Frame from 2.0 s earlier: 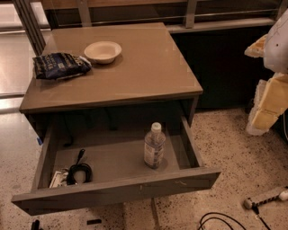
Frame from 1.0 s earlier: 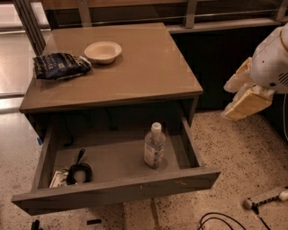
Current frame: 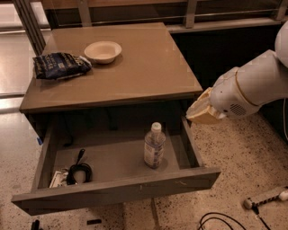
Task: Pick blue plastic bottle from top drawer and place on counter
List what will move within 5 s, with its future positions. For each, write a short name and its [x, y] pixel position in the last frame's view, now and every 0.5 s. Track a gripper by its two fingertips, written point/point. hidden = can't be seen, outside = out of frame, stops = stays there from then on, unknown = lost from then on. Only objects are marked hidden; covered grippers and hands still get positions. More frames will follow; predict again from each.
robot gripper with yellow fingers: [188, 119]/[187, 114] [186, 124]/[186, 118] [184, 128]/[184, 123] [176, 138]/[177, 128] [168, 150]/[171, 125] [164, 162]/[170, 115] [156, 164]/[162, 119] [148, 164]/[154, 119] [144, 163]/[149, 119] [142, 165]/[146, 122] [143, 160]/[145, 128]

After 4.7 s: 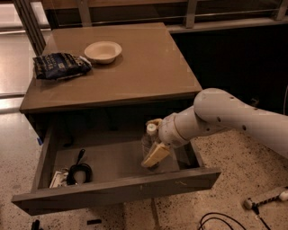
clear plastic water bottle: [152, 148] [152, 148] [153, 142] [155, 133] [157, 124] [159, 96] [160, 84] [156, 70] [149, 55] [145, 56] [144, 60]
robot gripper with yellow fingers: [143, 166]/[146, 124] [143, 157]/[145, 130] [143, 148]/[145, 126] [144, 137]/[147, 117] [145, 127]/[148, 108] [146, 97]/[151, 78] [147, 84]/[153, 65] [144, 69]/[149, 52] [137, 53]/[142, 38] [134, 52]/[138, 39] [132, 55]/[137, 41]

